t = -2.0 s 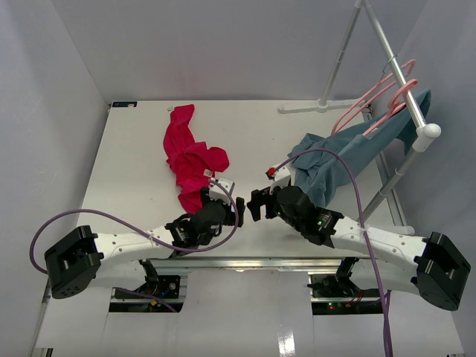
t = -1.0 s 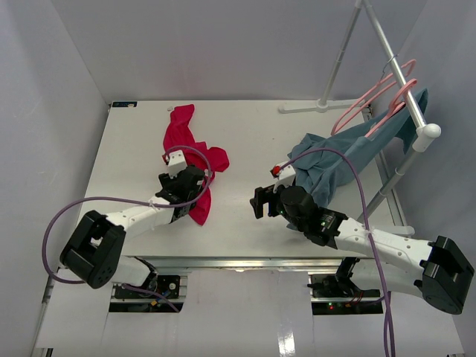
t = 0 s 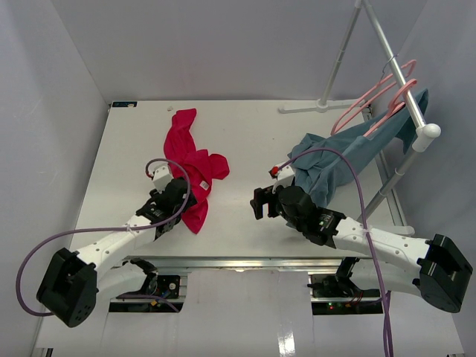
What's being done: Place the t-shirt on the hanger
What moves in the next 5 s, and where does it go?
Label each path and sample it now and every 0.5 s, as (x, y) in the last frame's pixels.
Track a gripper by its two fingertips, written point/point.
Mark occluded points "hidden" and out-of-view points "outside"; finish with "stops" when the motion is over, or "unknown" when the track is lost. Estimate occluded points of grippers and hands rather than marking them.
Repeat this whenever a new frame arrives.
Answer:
robot's left gripper: (173, 201)/(189, 194) (173, 174)/(185, 169) (181, 168)/(190, 165) (184, 165)/(189, 163) (184, 165)/(188, 164) (180, 168)/(185, 166) (185, 164)/(190, 163) (193, 163)/(193, 163) (191, 157)/(191, 157) (190, 162)/(190, 162) (189, 162)/(189, 162)
robot's right gripper: (251, 201)/(272, 193) (252, 203)/(273, 195) (251, 204)/(272, 195) (251, 204)/(272, 195) (251, 204)/(272, 195) (251, 204)/(272, 195) (250, 204)/(272, 195) (249, 205)/(270, 196) (223, 190)/(245, 183) (210, 196)/(227, 193) (199, 198)/(211, 196)

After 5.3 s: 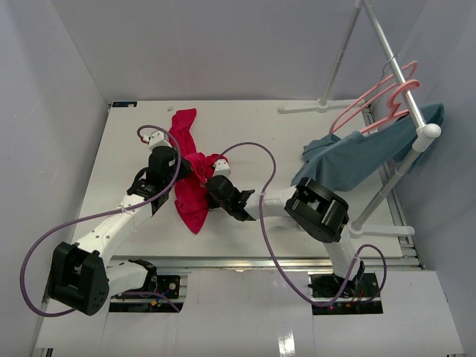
red t-shirt: (193, 170) (199, 172) (206, 174) (212, 177) stops
robot's left gripper: (188, 162)/(188, 162) (181, 150)/(181, 150) (200, 182)/(200, 182) (205, 188)/(205, 188) (205, 183)/(205, 183) (207, 185)/(207, 185) stops
robot's right gripper: (207, 196)/(207, 196) (236, 165)/(236, 165) (246, 204)/(248, 203) (243, 172)/(259, 166) (303, 119)/(328, 124) (338, 115)/(364, 125) (340, 106)/(362, 116) (341, 101)/(364, 112) (342, 93)/(365, 107) (341, 89)/(364, 105) (341, 93)/(359, 105)

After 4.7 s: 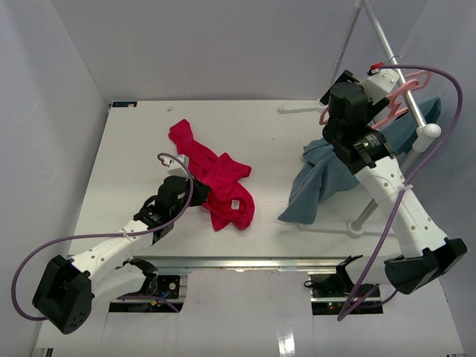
pink hanger with metal hook: (376, 93) (373, 93) (368, 90) (362, 81) (354, 78) (327, 90) (288, 129) (271, 176) (257, 197) (253, 199) (252, 197)
robot's left gripper: (209, 187)/(209, 187) (209, 187)/(209, 187) (209, 187)/(209, 187) (210, 187)/(210, 187) (210, 188)/(210, 188) (210, 188)/(210, 188) (213, 183)/(213, 183) (207, 163)/(207, 163) stops
robot's right gripper: (340, 90)/(362, 105) (342, 94)/(358, 104) (350, 99)/(353, 100) (356, 91)/(357, 91) (350, 89)/(350, 90) (331, 100)/(332, 100) (295, 132)/(296, 132) (292, 186)/(293, 186) (277, 205)/(277, 205) stops

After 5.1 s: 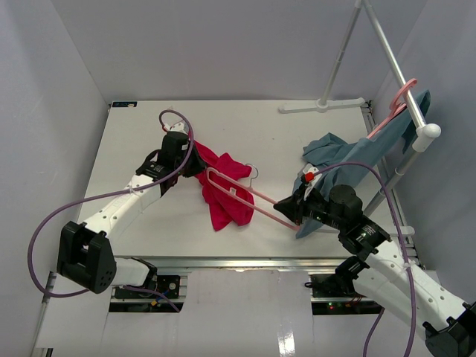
red t-shirt: (216, 176) (215, 176) (214, 176) (215, 176) (217, 176) (218, 178) (219, 183) (217, 190) (214, 204) (209, 208) (209, 209)
pink hanger with metal hook: (252, 197) (247, 195) (241, 192) (235, 185) (232, 175) (237, 187) (239, 198) (234, 210) (230, 213) (227, 211) (223, 200)
robot's left gripper: (205, 164)/(205, 164) (201, 166)/(201, 166) (209, 162)/(209, 162) (217, 161)/(217, 161) (229, 165)/(230, 165) (209, 159)/(223, 168) (210, 169)/(218, 188) (212, 186)/(214, 209) (219, 195)/(220, 213) (220, 211)/(220, 211) (218, 198)/(218, 198)
robot's right gripper: (275, 204)/(275, 204) (275, 204)/(276, 204) (264, 207)/(264, 206) (255, 196)/(256, 196) (250, 183)/(250, 182) (259, 196)/(260, 196) (262, 207)/(262, 207) (259, 216)/(259, 215) (257, 216)/(257, 216) (256, 215)/(257, 213) (260, 186)/(276, 169)

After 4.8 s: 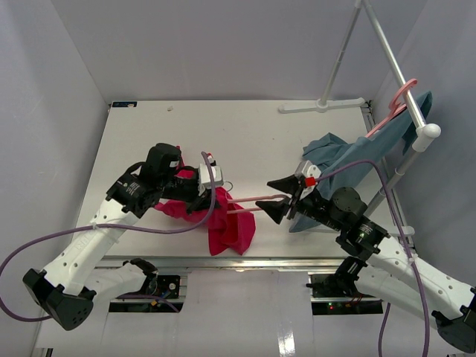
red t-shirt: (210, 209) (208, 209) (206, 209) (205, 208) (204, 208) (202, 207) (215, 202) (222, 194) (226, 191) (221, 196) (220, 202)
pink hanger with metal hook: (228, 205) (215, 191) (203, 177) (202, 175) (202, 174) (205, 178) (210, 185) (214, 186) (215, 185) (221, 187) (228, 193)
robot's left gripper: (221, 204)/(221, 204) (211, 188)/(211, 188) (199, 178)/(199, 178) (199, 177)/(199, 177) (198, 177)/(198, 177) (198, 178)/(198, 178) (205, 191)/(205, 191) (208, 193)/(208, 193) (209, 194)/(209, 194) (217, 189)/(217, 189) (224, 196)/(224, 196)
robot's right gripper: (256, 201)/(267, 183) (257, 174)/(273, 163) (234, 195)/(246, 188) (218, 201)/(229, 196) (225, 200)/(232, 198) (236, 202)/(236, 202) (262, 163)/(262, 163) (268, 146)/(268, 146) (268, 143)/(268, 143) (262, 150)/(262, 150) (240, 188)/(241, 187)

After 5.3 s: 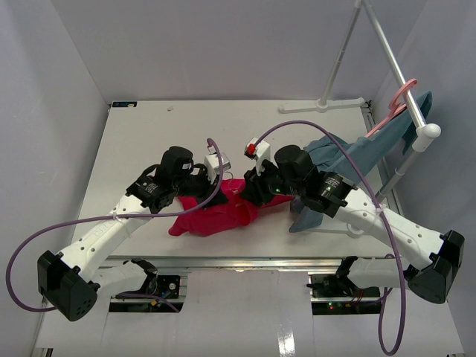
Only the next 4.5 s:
red t-shirt: (222, 205) (226, 207) (230, 209) (233, 208) (238, 205) (247, 201) (254, 197) (256, 193) (256, 190) (259, 188)
pink hanger with metal hook: (232, 198) (236, 200) (240, 202) (242, 200) (245, 194) (255, 190) (262, 186) (265, 180) (265, 175) (263, 171)
robot's left gripper: (227, 199)/(227, 199) (230, 202)/(230, 202) (231, 205)/(231, 205) (231, 200)/(232, 203) (219, 185)/(224, 191) (197, 178)/(207, 185) (191, 182)/(201, 189) (190, 184)/(190, 184) (170, 181)/(170, 181) (184, 181)/(196, 187)
robot's right gripper: (240, 196)/(246, 188) (233, 189)/(241, 177) (223, 183)/(228, 173) (229, 174)/(229, 174) (241, 170)/(241, 170) (252, 164)/(252, 164) (261, 162)/(261, 162) (269, 159)/(269, 159) (270, 151)/(270, 151) (268, 147)/(268, 147)

